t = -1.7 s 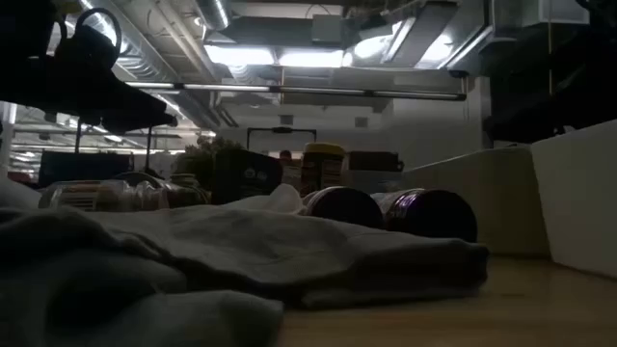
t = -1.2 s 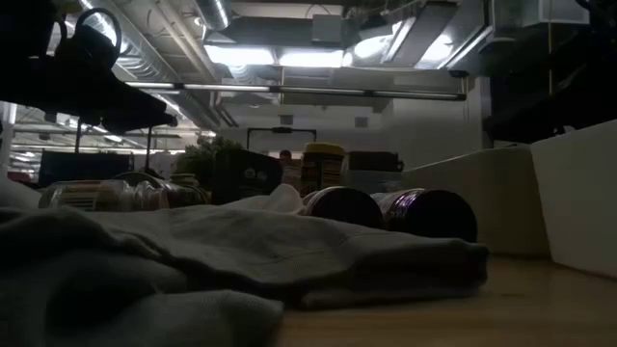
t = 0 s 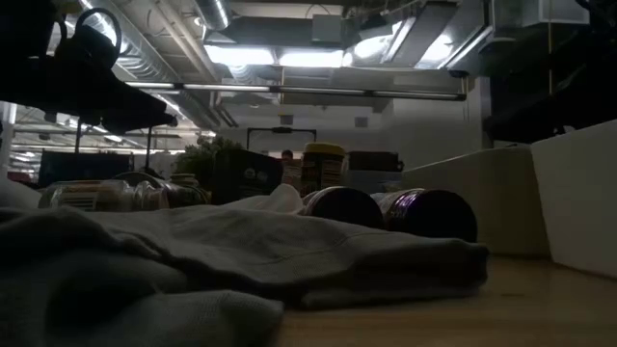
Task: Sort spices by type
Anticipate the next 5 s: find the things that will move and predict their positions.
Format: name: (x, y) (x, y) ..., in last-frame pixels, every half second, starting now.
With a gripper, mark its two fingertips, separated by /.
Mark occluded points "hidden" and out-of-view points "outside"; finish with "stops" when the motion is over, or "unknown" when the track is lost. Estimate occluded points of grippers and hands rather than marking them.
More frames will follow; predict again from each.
spice bottle with pinkish label: (292, 179) (292, 179) (292, 179) (292, 179) (292, 179) (292, 179) (292, 179) (293, 178) (294, 177) (294, 166) (300, 152)
robot's right gripper: (517, 128)/(497, 141) (501, 95)/(489, 120) (496, 81)/(488, 113) (477, 16)/(473, 49) (385, 48)/(397, 62) (319, 110)/(334, 117) (294, 147)/(309, 150) (294, 182)/(308, 179) (298, 191)/(303, 189) (298, 187)/(298, 187) (302, 135)/(302, 135)

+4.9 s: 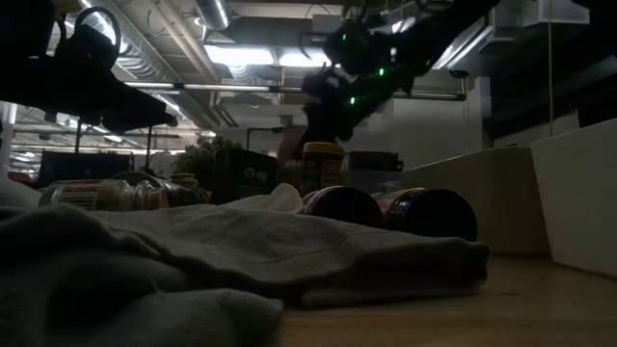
spice bottle with pinkish label: (292, 152) (333, 149) (374, 147) (415, 144) hidden hidden hidden hidden hidden hidden hidden
robot's right gripper: (297, 148)/(297, 148) (342, 87)/(342, 87) (399, 108)/(399, 108) (426, 150)/(426, 150) (422, 172)/(422, 172) (431, 184)/(432, 184) (428, 185)/(435, 183) (430, 168)/(439, 166) (425, 132)/(435, 135) (399, 105)/(415, 126) (354, 58)/(358, 84)

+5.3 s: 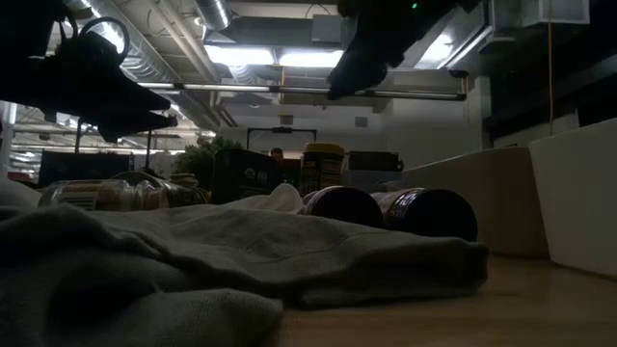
spice jar with yellow lid: (322, 178) (322, 178) (322, 178) (318, 178) (316, 158) (325, 105) (366, 138) (370, 176) (367, 187) stops
robot's right gripper: (329, 86)/(330, 100) (315, 141)/(317, 147) (315, 173)/(317, 174) (309, 174)/(312, 175) (306, 151)/(310, 156) (321, 85)/(325, 96) (357, 124)/(362, 129) (359, 169)/(368, 171) (355, 183)/(365, 184) (356, 178)/(367, 180) (354, 168)/(363, 170)

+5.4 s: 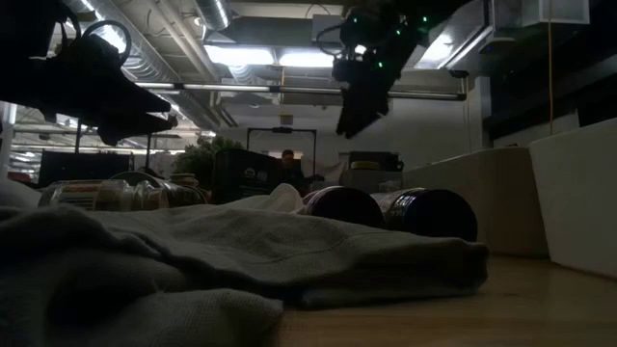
tall dark spice bottle: (163, 196) (163, 196) (163, 196) (163, 196) (163, 196) (163, 196) (163, 195) (172, 168) (197, 128) (247, 100) (256, 88)
robot's left gripper: (173, 127)/(171, 111) (176, 112)/(173, 84) (185, 90)/(194, 58) (122, 165)/(159, 141) (127, 199)/(175, 172) (128, 225)/(180, 198) (121, 249)/(166, 229) (143, 206)/(178, 182) (191, 158)/(216, 132) (253, 122)/(266, 107) (259, 118)/(267, 104)
robot's right gripper: (340, 127)/(350, 132) (319, 98)/(327, 107) (320, 90)/(324, 102) (329, 87)/(330, 100) (334, 86)/(331, 98) (334, 86)/(331, 98) (334, 86)/(331, 98) (334, 86)/(331, 98) (331, 81)/(332, 98) (324, 82)/(319, 90) (307, 48)/(292, 59)

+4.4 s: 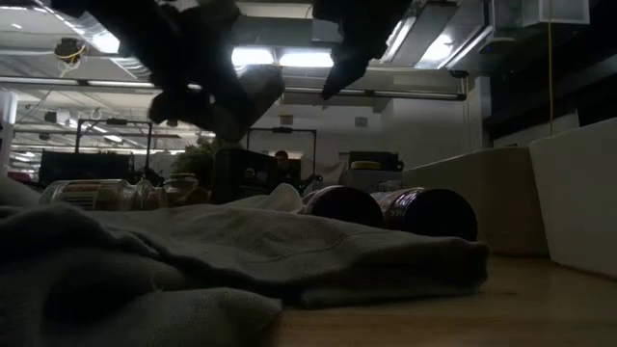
tall dark spice bottle: (245, 102) (255, 91) (264, 79) (268, 77) (275, 80) (297, 96) (338, 108) (357, 116) (365, 140) (367, 162) (367, 183)
robot's left gripper: (243, 132)/(258, 116) (259, 118)/(267, 104) (262, 114)/(269, 99) (266, 110)/(272, 94) (265, 112)/(270, 97) stops
robot's right gripper: (330, 84)/(326, 95) (312, 53)/(296, 63) (292, 33)/(276, 47) (283, 35)/(262, 51) (281, 45)/(264, 57) (305, 75)/(288, 85) (345, 91)/(330, 96) (360, 115)/(351, 119) (366, 138)/(359, 141) (371, 174)/(364, 172) (367, 174)/(360, 173)

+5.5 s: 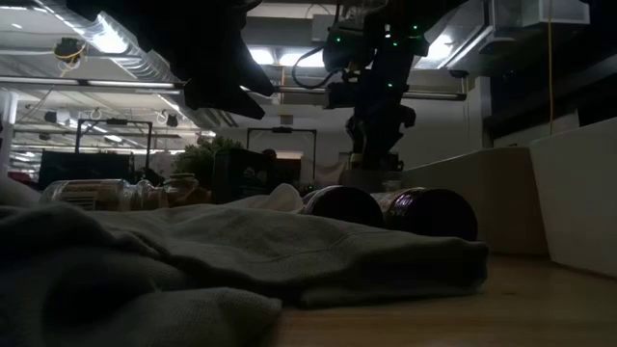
robot's left gripper: (265, 115)/(274, 96) (265, 111)/(273, 90) (214, 55)/(212, 34) (178, 85)/(170, 71) (168, 102)/(158, 93) (168, 106)/(158, 97) stops
robot's right gripper: (364, 173)/(358, 172) (364, 174)/(358, 172) (363, 173)/(357, 171) (363, 173)/(357, 171) (358, 171)/(352, 170) (354, 170)/(349, 168) (354, 170)/(349, 168) (354, 170)/(349, 168) (348, 167)/(341, 165) (332, 149)/(327, 149) (306, 109)/(305, 119)

